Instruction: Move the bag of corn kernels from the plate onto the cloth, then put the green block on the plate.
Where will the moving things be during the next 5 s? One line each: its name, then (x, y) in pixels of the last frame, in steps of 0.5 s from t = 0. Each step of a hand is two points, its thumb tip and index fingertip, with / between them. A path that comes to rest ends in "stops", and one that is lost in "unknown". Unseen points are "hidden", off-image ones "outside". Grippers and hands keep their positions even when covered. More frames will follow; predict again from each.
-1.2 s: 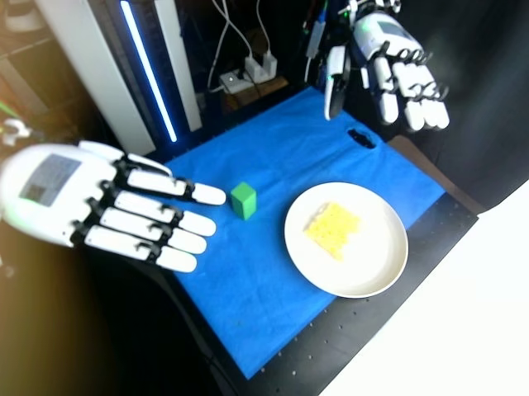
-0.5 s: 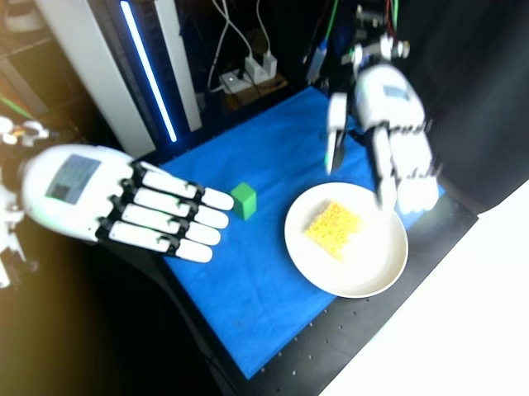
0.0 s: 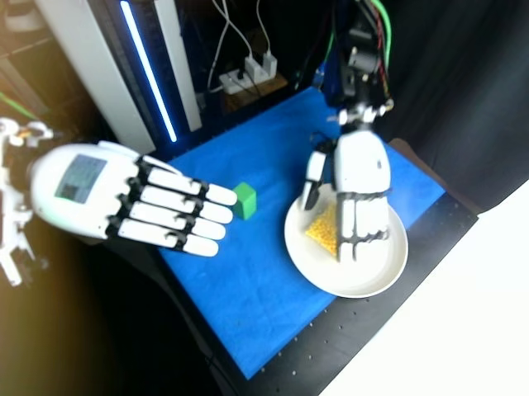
bag of yellow corn kernels: (333, 229) (336, 215) (336, 175) (321, 131) (303, 131) (301, 143) stops
green block: (243, 200) (243, 200) (243, 200) (243, 200) (243, 200) hidden hidden hidden hidden hidden (321, 221)
round white plate: (346, 239) (342, 233) (337, 228) stops
left white robot hand: (183, 177)/(235, 198) (184, 177)/(237, 197) (184, 179)/(237, 197) (186, 175)/(240, 194) (201, 169)/(253, 186) (226, 167)/(277, 175) (242, 172)/(281, 177) (252, 175)/(271, 177) (326, 173)/(341, 177) (328, 202)/(344, 206) (341, 185)/(384, 186)
right white robot hand: (306, 208)/(345, 262) (318, 209)/(346, 246) (321, 177)/(340, 197) (306, 134)/(324, 149) (293, 119)/(323, 132) (301, 92)/(374, 108) (307, 92)/(378, 101) (313, 95)/(381, 100) (317, 97)/(383, 105) (316, 100)/(379, 111) (318, 101)/(381, 111)

